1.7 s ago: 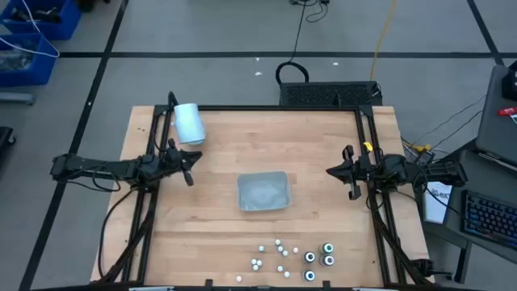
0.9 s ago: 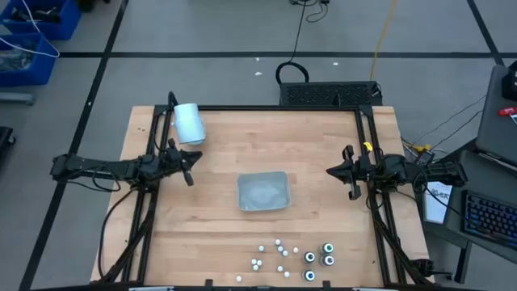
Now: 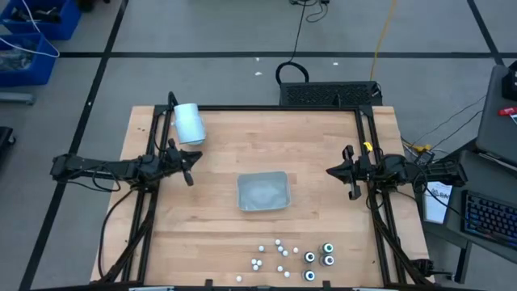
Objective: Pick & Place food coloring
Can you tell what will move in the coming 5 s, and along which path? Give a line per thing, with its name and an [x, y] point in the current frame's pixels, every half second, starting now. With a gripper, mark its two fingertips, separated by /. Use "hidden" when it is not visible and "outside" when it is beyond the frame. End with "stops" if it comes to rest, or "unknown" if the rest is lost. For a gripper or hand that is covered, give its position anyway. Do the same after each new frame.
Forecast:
robot's right gripper: [325, 173]/[325, 173] [325, 173]/[325, 173] [325, 173]/[325, 173] [325, 173]/[325, 173] [325, 173]/[325, 173] [325, 172]/[325, 172] [325, 172]/[325, 172] [324, 172]/[324, 172] [334, 167]/[334, 167] [328, 197]/[328, 197] [348, 242]/[348, 242]

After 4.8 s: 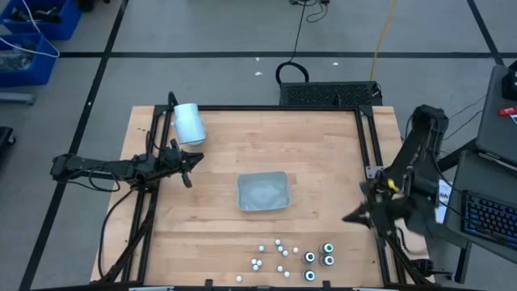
robot's right gripper: [344, 220]/[344, 220] [343, 263]/[343, 263] [340, 281]/[340, 281] [330, 264]/[330, 264] [329, 267]/[329, 267] [332, 270]/[329, 260] [333, 270]/[329, 256] stops

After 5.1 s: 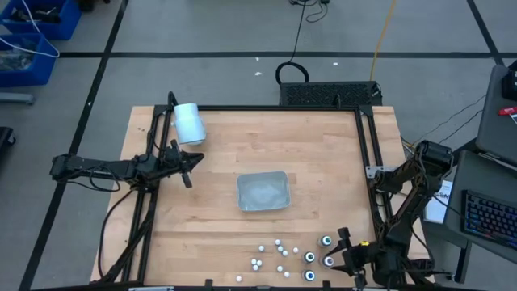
purple food coloring bottle: [327, 261] [326, 263] [326, 264] [327, 271] [316, 243] [285, 207] [259, 184] [248, 179] stops
robot's right gripper: [331, 269]/[327, 257] [326, 269]/[323, 258] [326, 268]/[324, 261] [329, 281]/[326, 274] [324, 253]/[322, 245] [290, 193]/[290, 185] [254, 186]/[253, 179] [244, 180]/[245, 174] [243, 183]/[244, 177] [243, 181]/[245, 174] [242, 184]/[244, 173]

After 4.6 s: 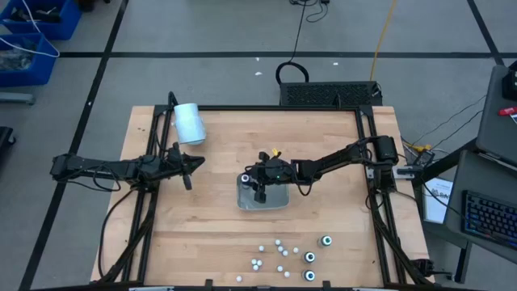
purple food coloring bottle: [245, 180] [246, 180] [246, 180] [246, 180] [246, 180] [246, 179] [246, 177] [248, 178] [248, 183] [251, 186] [254, 188]
robot's left gripper: [206, 158]/[206, 160] [206, 158]/[206, 160] [206, 159]/[206, 160] [206, 160]/[206, 161] [206, 159]/[206, 161] [206, 159]/[206, 161] [206, 159]/[206, 161] [206, 159]/[206, 161] [206, 159]/[206, 161] [206, 159]/[206, 161] [208, 171]/[209, 173]
robot's right gripper: [243, 181]/[244, 173] [242, 184]/[243, 172] [247, 178]/[249, 164] [270, 173]/[274, 160] [272, 174]/[274, 162] [276, 172]/[276, 168] [279, 171]/[279, 171] [282, 172]/[282, 172] [280, 172]/[280, 171] [277, 175]/[277, 168] [272, 174]/[272, 166]

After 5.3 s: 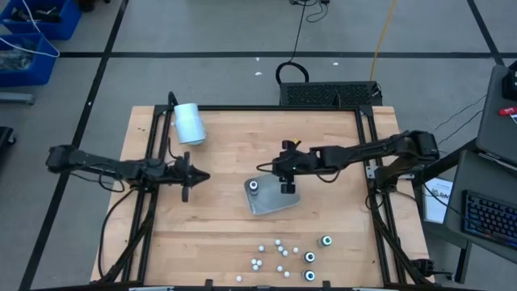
robot's left gripper: [212, 178]/[211, 180] [220, 202]/[220, 202] [250, 228]/[250, 228] [258, 223]/[258, 223] [258, 217]/[258, 218] [257, 217]/[257, 218] [255, 215]/[255, 216] [253, 231]/[253, 232] [238, 221]/[237, 223] [230, 197]/[230, 198] [240, 191]/[241, 192]
robot's right gripper: [272, 172]/[272, 163] [285, 163]/[285, 162] [290, 155]/[290, 155] [289, 159]/[289, 159] [287, 169]/[287, 169] [287, 173]/[287, 173] [293, 176]/[293, 176] [294, 168]/[294, 168] [309, 168]/[309, 168] [313, 182]/[313, 182] [306, 186]/[306, 186]

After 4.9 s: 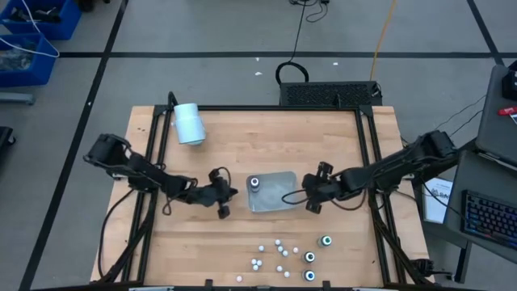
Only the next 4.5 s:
robot's left gripper: [239, 191]/[240, 193] [246, 190]/[246, 191] [246, 188]/[247, 189] [245, 190]/[245, 191] [242, 192]/[242, 193] [218, 189]/[218, 189] stops
robot's right gripper: [306, 186]/[306, 186] [299, 192]/[299, 192] [296, 197]/[296, 197] [298, 196]/[298, 196] [306, 191]/[306, 191] [308, 192]/[308, 192] [310, 202]/[310, 202] [321, 245]/[317, 232] [328, 250]/[323, 230] [327, 248]/[323, 230]

